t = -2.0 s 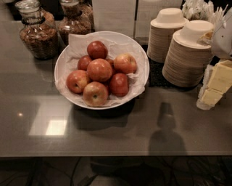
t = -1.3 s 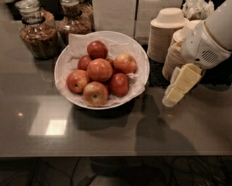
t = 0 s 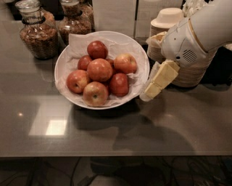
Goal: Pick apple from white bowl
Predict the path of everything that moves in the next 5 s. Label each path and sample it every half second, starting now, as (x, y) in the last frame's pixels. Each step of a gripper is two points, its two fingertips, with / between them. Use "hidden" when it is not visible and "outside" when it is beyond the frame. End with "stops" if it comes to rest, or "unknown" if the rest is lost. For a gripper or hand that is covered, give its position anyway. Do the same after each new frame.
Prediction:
robot gripper with yellow fingers: (143, 98)/(147, 42) (123, 86)/(127, 49) (110, 82)/(112, 56) (101, 87)/(103, 54) (98, 93)/(100, 47) (96, 89)/(99, 44) (97, 74)/(103, 41) (101, 77)/(109, 43) (101, 85)/(109, 47) (100, 88)/(105, 52) (99, 89)/(104, 54)

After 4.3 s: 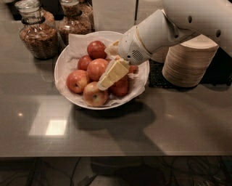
robot gripper with yellow fingers: (100, 88)/(106, 51) (99, 89)/(105, 54) (98, 90)/(104, 56) (98, 89)/(104, 56) (94, 80)/(99, 49) (99, 76)/(104, 39) (104, 72)/(108, 28) (102, 85)/(106, 51) (102, 86)/(106, 52) (98, 80)/(102, 51) (95, 77)/(99, 54)

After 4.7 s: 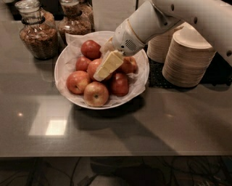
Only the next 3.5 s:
large red-orange apple: (100, 70) (100, 70) (101, 70) (102, 70) (102, 70) (109, 66) (117, 62) (121, 59)
dark red apple: (91, 50) (94, 51) (95, 51) (95, 51) (95, 51) (96, 52) stops
robot gripper with yellow fingers: (96, 78)/(101, 50) (94, 76)/(98, 56) (93, 76)/(97, 58) (94, 76)/(97, 58) (94, 76)/(97, 58) (103, 72)/(104, 54) (111, 69)/(112, 49) (116, 66)/(117, 46)

